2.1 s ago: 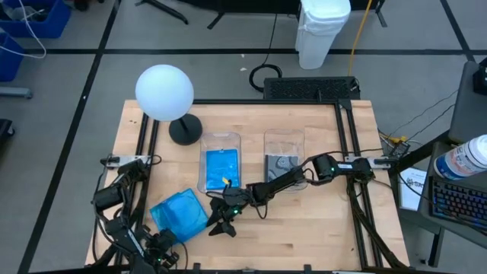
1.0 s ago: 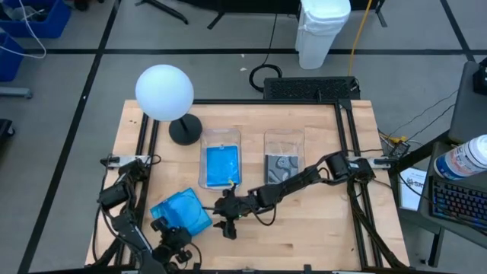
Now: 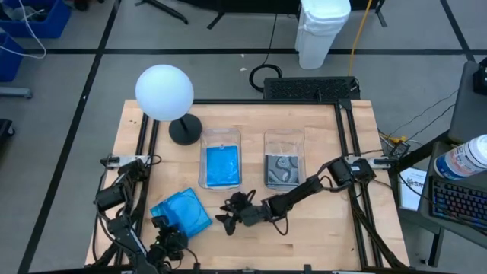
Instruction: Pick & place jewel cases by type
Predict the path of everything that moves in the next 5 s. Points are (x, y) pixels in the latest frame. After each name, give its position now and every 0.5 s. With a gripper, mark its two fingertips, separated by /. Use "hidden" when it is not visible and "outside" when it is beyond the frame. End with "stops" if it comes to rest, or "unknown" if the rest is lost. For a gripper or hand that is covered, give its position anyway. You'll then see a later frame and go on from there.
robot's left gripper: (177, 222)/(177, 222) (182, 219)/(182, 219) (182, 219)/(182, 219) (181, 220)/(181, 221) (175, 212)/(175, 212) (178, 212)/(178, 213) (180, 212)/(180, 213) (179, 213)/(179, 213) (182, 226)/(182, 226) stops
robot's right gripper: (215, 217)/(220, 209) (209, 223)/(214, 216) (217, 227)/(223, 220) (215, 221)/(220, 213) (215, 222)/(220, 214) (212, 224)/(217, 216) (210, 225)/(216, 217) (213, 223)/(218, 215) (212, 223)/(217, 216) (212, 228)/(216, 221) (219, 230)/(225, 224)

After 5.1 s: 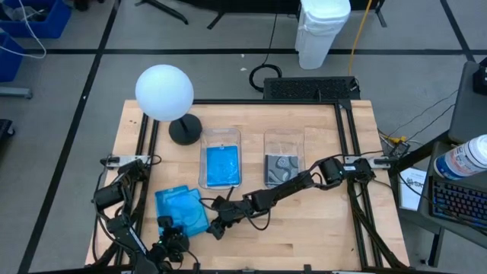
robot's left gripper: (183, 227)/(183, 227) (183, 224)/(184, 224) (181, 223)/(181, 223) (177, 227)/(177, 228) (178, 229)/(178, 229) (179, 229)/(179, 229) (183, 224)/(183, 224) (174, 225)/(174, 225) (165, 218)/(165, 218) (160, 216)/(160, 216) (163, 224)/(163, 224)
robot's right gripper: (219, 230)/(225, 223) (219, 229)/(225, 222) (218, 226)/(223, 219) (216, 225)/(221, 217) (219, 236)/(219, 225) (221, 235)/(218, 223) (217, 232)/(215, 221) (214, 229)/(213, 219) (216, 230)/(214, 223) (221, 230)/(220, 228) (233, 219)/(233, 219)

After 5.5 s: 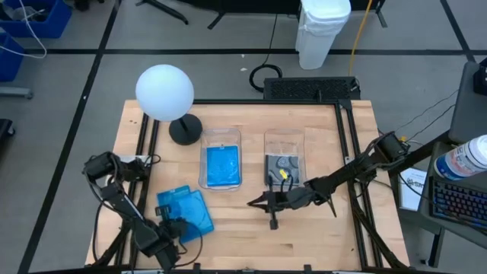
blue jewel case: (193, 216) (198, 218) (199, 219) (199, 219) (200, 219) (200, 219) (203, 220) (211, 222) (218, 224) (221, 226) (222, 226)
light blue jewel case: (177, 210) (180, 213) (181, 214) (181, 214) (182, 214) (182, 214) (185, 216) (193, 221) (201, 225) (204, 227) (205, 228)
robot's left gripper: (175, 227)/(175, 227) (182, 230)/(182, 230) (169, 214)/(169, 214) (161, 193)/(161, 194) (161, 190)/(161, 190) (161, 196)/(161, 196) (165, 202)/(165, 202) (174, 210)/(174, 210) (183, 213)/(183, 214) (183, 214)/(183, 214) (191, 211)/(191, 211)
robot's right gripper: (247, 205)/(247, 205) (248, 204)/(248, 204) (247, 204)/(247, 204) (247, 205)/(247, 205) (248, 205)/(248, 205) (248, 205)/(248, 205) (248, 205)/(248, 205) (248, 205)/(248, 205) (248, 205)/(248, 205) (248, 205)/(248, 205) (250, 222)/(250, 222)

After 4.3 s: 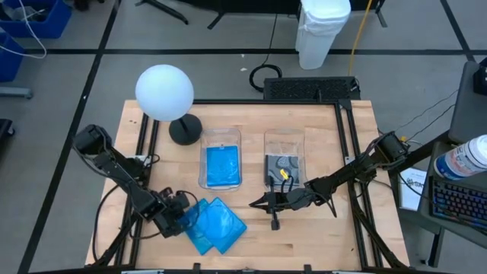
blue jewel case: (221, 225) (222, 226) (222, 226) (222, 226) (222, 226) (222, 226) (222, 226) (222, 226) (221, 226) (214, 232) (216, 236)
robot's left gripper: (184, 214)/(184, 214) (183, 205)/(183, 206) (198, 226)/(198, 227) (200, 224)/(197, 230) (202, 225)/(198, 229) (209, 224)/(205, 228) (206, 222)/(202, 227) (203, 220)/(200, 225) (197, 219)/(193, 224) stops
robot's right gripper: (248, 205)/(248, 205) (249, 212)/(249, 212) (251, 226)/(251, 226) (255, 232)/(257, 222) (249, 232)/(255, 226) (251, 226)/(257, 221) (246, 228)/(252, 223) (244, 225)/(250, 220) (244, 225)/(250, 220) (236, 234)/(242, 229) (235, 235)/(241, 230)

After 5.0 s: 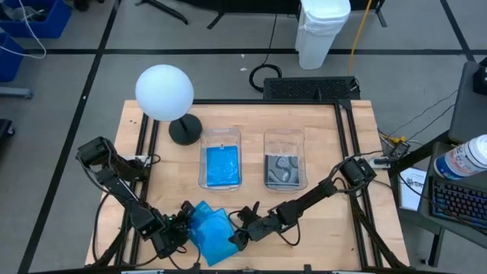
blue jewel case: (216, 237) (217, 236) (218, 236) (220, 235) (223, 233) (222, 235) (221, 233) (224, 206) (222, 151) stops
robot's left gripper: (195, 222)/(191, 227) (198, 216)/(196, 221) (197, 232)/(194, 237) (203, 232)/(200, 238) (210, 227)/(207, 232) (208, 229)/(206, 234) (202, 234)/(200, 240) (197, 238)/(196, 245) (197, 236)/(196, 244) (196, 232)/(195, 239) (194, 230)/(193, 237)
robot's right gripper: (236, 235)/(241, 230) (236, 236)/(242, 230) (236, 236)/(242, 230) (236, 236)/(242, 230) (235, 235)/(240, 230) (233, 236)/(233, 235) (232, 243)/(232, 242) (230, 217)/(230, 216) (231, 160)/(231, 159) (224, 162)/(225, 162) (223, 164)/(223, 164)

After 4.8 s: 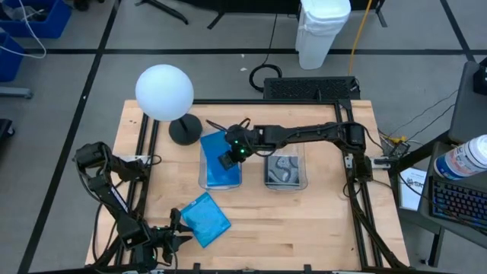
blue jewel case: (221, 152) (221, 153) (223, 162) (223, 164) stops
robot's left gripper: (195, 231)/(193, 238) (194, 230)/(193, 237) (194, 230)/(193, 237) (194, 230)/(193, 237) (194, 231)/(193, 237) (194, 231)/(193, 238) (194, 231)/(193, 238) (194, 231)/(193, 238) (200, 231)/(199, 238) (190, 237)/(187, 243) (177, 222)/(177, 230)
robot's right gripper: (224, 162)/(224, 162) (223, 164)/(223, 163) (223, 172)/(223, 171) (219, 172)/(222, 172) (218, 173)/(223, 172) (222, 173)/(227, 172) (235, 160)/(240, 157) (235, 185)/(238, 177) (222, 241)/(223, 233) (222, 234)/(222, 234) (230, 212)/(230, 212)

